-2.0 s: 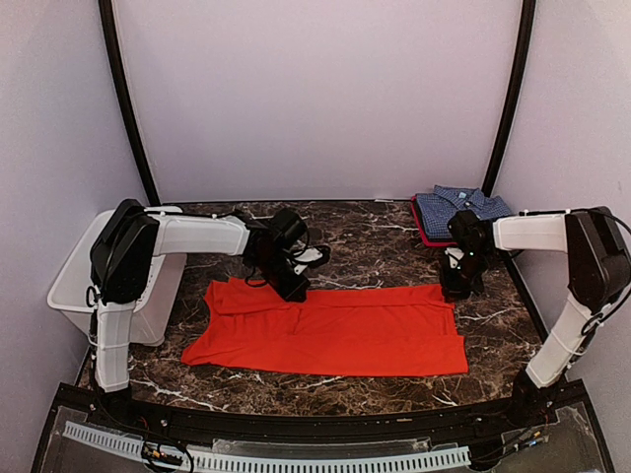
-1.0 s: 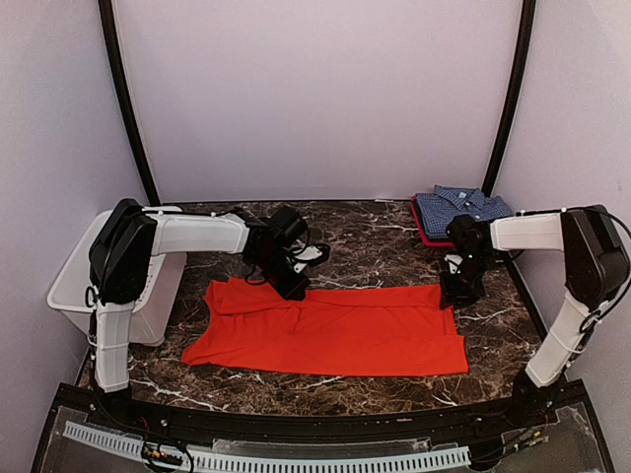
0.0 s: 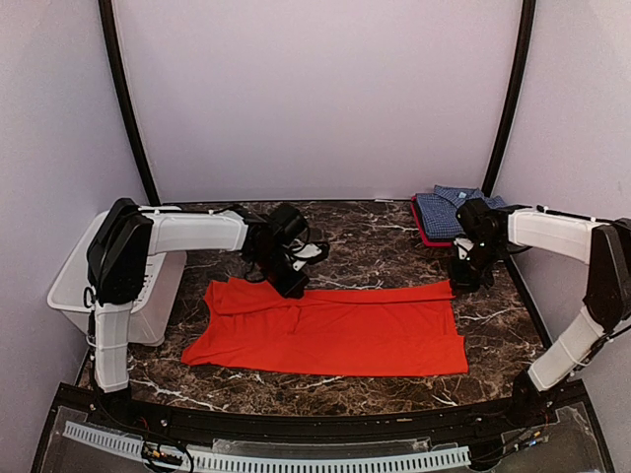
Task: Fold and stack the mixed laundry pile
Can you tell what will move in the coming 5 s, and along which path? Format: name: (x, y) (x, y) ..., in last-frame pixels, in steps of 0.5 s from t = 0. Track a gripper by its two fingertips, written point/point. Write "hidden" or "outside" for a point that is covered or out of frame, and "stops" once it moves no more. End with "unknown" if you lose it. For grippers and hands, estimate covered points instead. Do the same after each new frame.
red shirt: (325, 330) (326, 331) (326, 331) (329, 327) (333, 319) (337, 311) stops
robot's left gripper: (301, 297)/(301, 297) (301, 303)/(305, 306) (289, 289)/(296, 294) (274, 299)/(282, 301) (268, 269)/(279, 269) (235, 254)/(247, 252) (239, 267)/(251, 266) (249, 268)/(256, 268) (252, 260)/(252, 260) (252, 267)/(252, 267) (246, 296)/(246, 296)
robot's right gripper: (454, 293)/(454, 293) (453, 301)/(459, 301) (437, 285)/(449, 286) (418, 290)/(427, 290) (407, 263)/(418, 264) (315, 243)/(325, 243) (298, 271)/(308, 271) (295, 270)/(301, 271) (296, 274)/(296, 274) (293, 283)/(293, 283) (297, 314)/(297, 314)

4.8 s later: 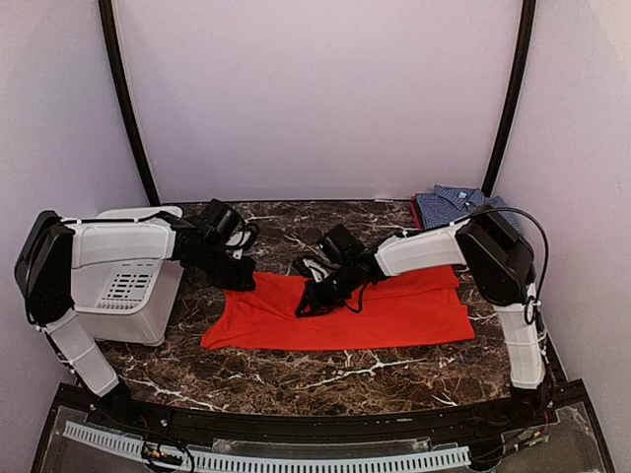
robot's left gripper: (253, 287)/(253, 287) (241, 309)/(241, 309) (237, 323)/(245, 324) (290, 261)/(300, 262) (330, 283)/(339, 285) (336, 309)/(344, 313) (290, 272)/(300, 275) (230, 275)/(242, 275) (221, 270)/(233, 269) (223, 278)/(224, 278) (220, 275)/(223, 275)
robot's right gripper: (297, 315)/(297, 315) (298, 312)/(298, 312) (302, 323)/(310, 321) (373, 267)/(382, 268) (409, 285)/(418, 285) (423, 301)/(430, 301) (406, 270)/(413, 271) (404, 285)/(411, 285) (413, 264)/(420, 263) (423, 271)/(429, 270) (425, 273)/(431, 271)

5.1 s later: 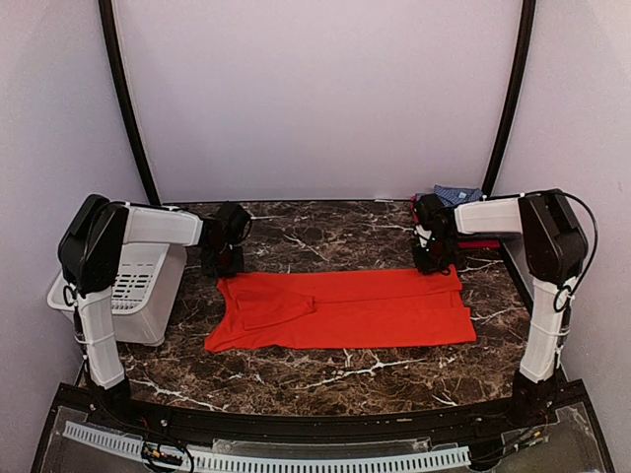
robot's left gripper: (225, 273)/(230, 273) (220, 253)/(239, 252) (217, 307)/(232, 307) (224, 322)/(232, 322) (227, 320)/(234, 320) (228, 321)/(235, 320) (230, 320)/(232, 320) (230, 307)/(230, 307) (223, 308)/(230, 307) (220, 283)/(232, 281) (246, 317)/(258, 317)
robot's right gripper: (425, 273)/(431, 271) (429, 275)/(438, 273) (368, 258)/(377, 256) (291, 307)/(296, 300) (239, 327)/(241, 319) (245, 331)/(248, 320) (251, 319)/(251, 319) (248, 299)/(248, 299) (248, 310)/(248, 309) (280, 273)/(291, 259) (373, 289)/(385, 283)

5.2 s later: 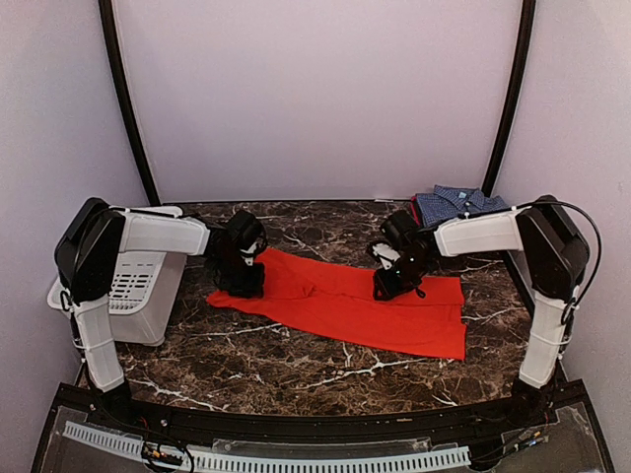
red shirt: (345, 304) (323, 327) (324, 329) (319, 325) (315, 313) (314, 312) (315, 305) (315, 298) stops
robot's left gripper: (249, 295)/(261, 295) (268, 249)/(279, 249) (267, 261)/(278, 261) (293, 263)/(302, 264) (290, 240)/(301, 241) (282, 261)/(293, 261) (281, 267)/(291, 267) (275, 257)/(286, 256) (247, 265)/(264, 262) (252, 354)/(264, 355) (288, 377)/(300, 380)
robot's right gripper: (374, 299)/(386, 294) (321, 335)/(334, 330) (356, 340)/(362, 337) (339, 398)/(343, 396) (334, 293)/(343, 290) (340, 261)/(349, 260) (348, 255)/(355, 253) (346, 245)/(354, 243) (359, 235)/(372, 234) (354, 347)/(363, 344) (326, 371)/(337, 368)

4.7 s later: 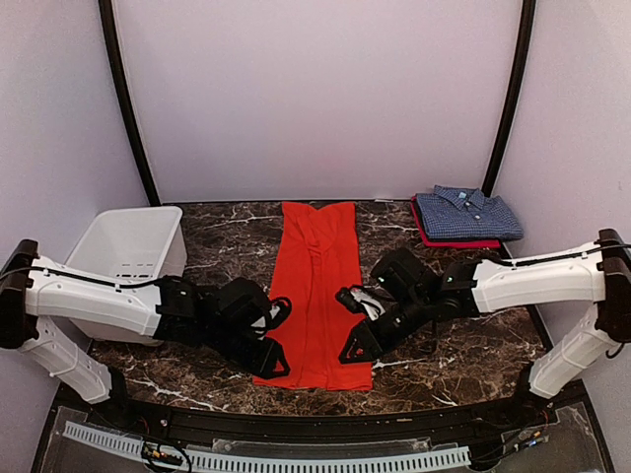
robot's left gripper: (275, 369)/(288, 372) (289, 377)/(302, 380) (291, 377)/(303, 380) (290, 379)/(302, 382) (297, 379)/(297, 379) (293, 380)/(299, 382) (297, 380)/(297, 380) (309, 372)/(309, 372) (300, 382)/(313, 384) (256, 375)/(268, 374) (264, 383)/(274, 382)
robot's right gripper: (341, 361)/(350, 358) (321, 376)/(333, 373) (328, 384)/(339, 381) (335, 381)/(335, 381) (331, 375)/(331, 375) (330, 373)/(330, 373) (330, 373)/(330, 373) (318, 370)/(318, 370) (315, 383)/(325, 381) (363, 381)/(372, 380) (355, 386)/(363, 386)

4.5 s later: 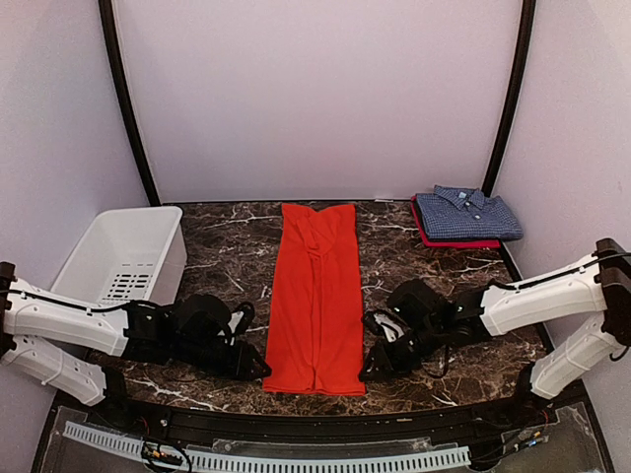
red shirt: (315, 301) (316, 301) (317, 301) (318, 294) (318, 274) (318, 268) (318, 261) (314, 257) stops
robot's left gripper: (259, 374)/(271, 373) (264, 384)/(273, 382) (275, 389)/(276, 389) (284, 347)/(284, 347) (289, 287)/(289, 287) (286, 266)/(286, 266) (288, 258)/(288, 257) (268, 247)/(283, 243) (292, 277)/(303, 276) (291, 298)/(300, 294) (282, 262)/(291, 259)
robot's right gripper: (359, 378)/(368, 378) (356, 386)/(365, 386) (355, 389)/(355, 389) (360, 344)/(361, 344) (352, 279)/(352, 279) (350, 259)/(350, 259) (347, 259)/(347, 259) (352, 239)/(365, 242) (328, 270)/(336, 273) (332, 298)/(338, 302) (334, 259)/(340, 262)

